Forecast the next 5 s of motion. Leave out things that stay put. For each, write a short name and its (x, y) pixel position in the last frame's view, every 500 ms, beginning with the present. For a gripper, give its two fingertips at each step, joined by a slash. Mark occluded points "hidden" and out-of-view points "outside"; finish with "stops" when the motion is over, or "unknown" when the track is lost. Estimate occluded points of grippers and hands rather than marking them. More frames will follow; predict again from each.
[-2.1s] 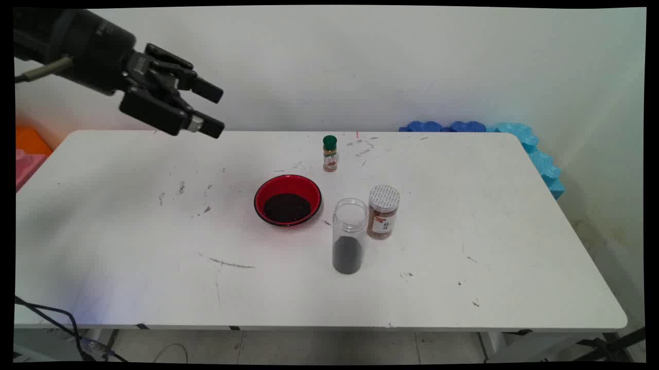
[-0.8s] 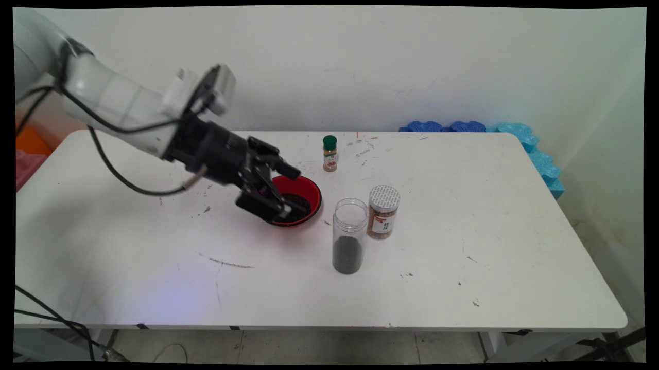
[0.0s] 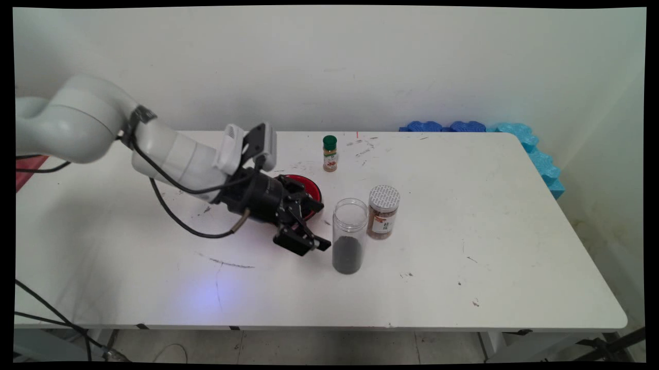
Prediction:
clear plastic jar with black grains: (349, 235) (349, 235) (349, 235) (349, 235) (349, 235) (344, 229) (333, 211) (312, 191) (290, 176) (278, 167) (276, 161)
black two-finger gripper: (328, 246)/(322, 208) (342, 251)/(335, 214) (354, 252)/(346, 216) (359, 252)/(350, 216) (361, 248)/(355, 221) (356, 242)/(350, 214) (344, 224)/(340, 198) (322, 204)/(322, 179) (298, 190)/(301, 165) (285, 179)/(290, 156) (283, 169)/(288, 150)

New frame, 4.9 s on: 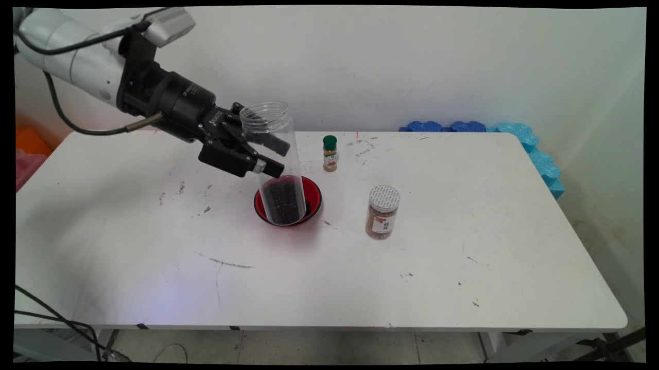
clear plastic jar with black grains: (275, 161) (278, 159) (283, 159) (283, 167) (283, 176) (286, 178) (291, 177) (294, 175) (296, 173) (299, 169) (302, 161)
black two-finger gripper: (282, 171)/(287, 150) (286, 164)/(290, 149) (292, 156)/(292, 150) (294, 160)/(290, 162) (294, 165)/(286, 173) (298, 163)/(287, 177) (302, 157)/(289, 179) (303, 152)/(290, 179) (303, 148)/(292, 180) (303, 144)/(293, 178) (306, 138)/(295, 173)

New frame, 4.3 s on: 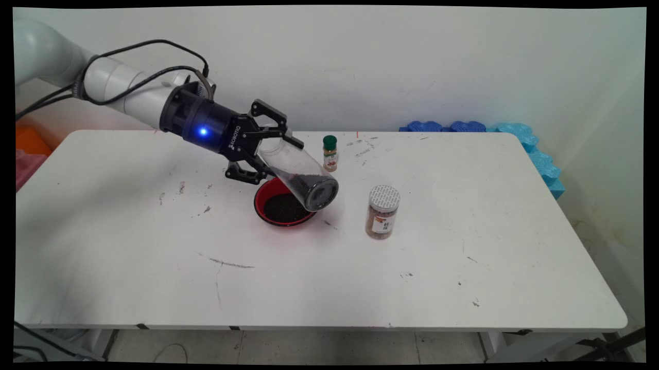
clear plastic jar with black grains: (298, 172) (301, 164) (304, 156) (307, 149) (309, 144) stops
black two-finger gripper: (303, 146)/(292, 180) (305, 140)/(294, 175) (307, 134)/(296, 170) (309, 129)/(298, 166) (309, 125)/(298, 162) stops

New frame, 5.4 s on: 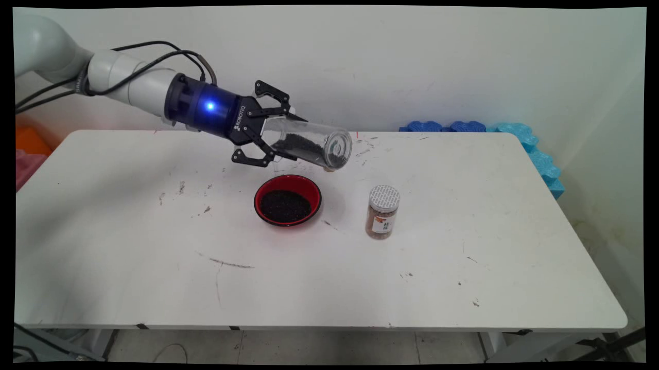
clear plastic jar with black grains: (307, 143) (305, 149) (305, 153) (306, 158) (306, 161) (306, 163) (305, 162) (303, 159) (299, 158) (299, 153) (301, 146)
black two-finger gripper: (307, 121)/(297, 159) (308, 126)/(296, 162) (309, 129)/(296, 163) (311, 131)/(297, 163) (313, 136)/(298, 162) (314, 142)/(299, 161) (314, 148)/(301, 159) (313, 150)/(303, 155) (309, 154)/(304, 150) (308, 154)/(306, 142) (311, 152)/(310, 134)

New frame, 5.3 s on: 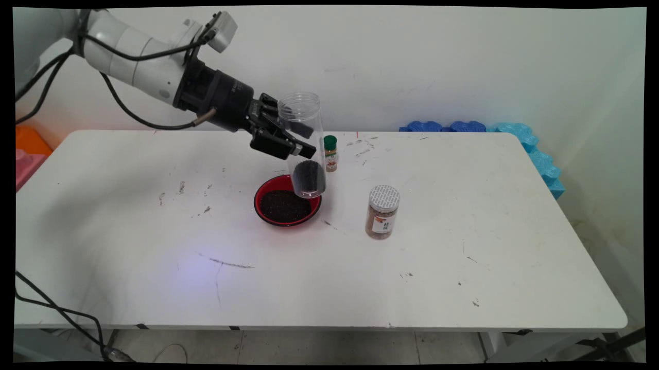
clear plastic jar with black grains: (303, 144) (309, 142) (316, 148) (321, 162) (322, 179) (322, 199) (323, 211) (325, 216) (326, 220) (326, 223) (327, 227)
black two-finger gripper: (314, 152)/(312, 133) (321, 153)/(317, 131) (328, 159)/(322, 137) (334, 171)/(328, 149) (335, 190)/(329, 167) (335, 211)/(329, 187) (335, 223)/(330, 199) (337, 226)/(331, 203) (339, 230)/(333, 207) (339, 233)/(331, 209) (338, 239)/(329, 206)

